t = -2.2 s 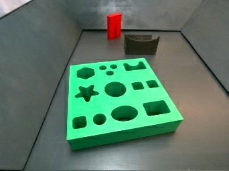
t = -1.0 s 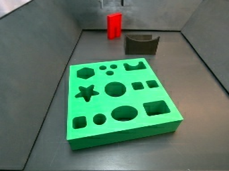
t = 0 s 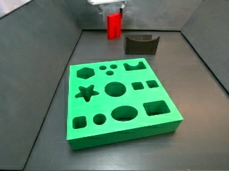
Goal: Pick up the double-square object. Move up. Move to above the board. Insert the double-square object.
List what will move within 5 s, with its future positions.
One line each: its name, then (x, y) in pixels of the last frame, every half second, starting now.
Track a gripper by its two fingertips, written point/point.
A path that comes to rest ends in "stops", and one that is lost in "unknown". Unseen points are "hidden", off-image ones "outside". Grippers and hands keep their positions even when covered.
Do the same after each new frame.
red double-square peg: (114, 26) (114, 26) (113, 26) (113, 26) (113, 25) (113, 15) (112, 6) (111, 2) hidden hidden hidden
gripper: (121, 18)/(105, 21) (119, 17)/(106, 22) (117, 19)/(109, 22) (116, 20)/(110, 22) (116, 19)/(110, 21) (116, 8)/(110, 10) outside outside outside outside outside

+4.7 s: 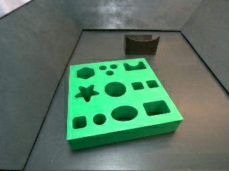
red double-square peg: hidden hidden (120, 1) (116, 6) (124, 10) (137, 15) (148, 22) (152, 34) (153, 47) (150, 60) (149, 66)
gripper: outside outside outside outside outside outside (160, 2)/(141, 4) (164, 19)/(146, 22) (162, 36)/(145, 40) (158, 51)/(141, 54) (156, 58)/(140, 61)

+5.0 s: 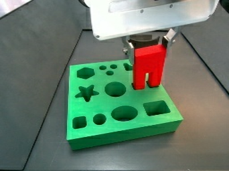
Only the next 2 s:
red double-square peg: (149, 66) (144, 73) (145, 75) (146, 76) (147, 81)
gripper: (156, 58)/(140, 61) (151, 67)/(135, 70) (152, 68)/(137, 72) (153, 69)/(138, 72) (154, 75)/(139, 77)

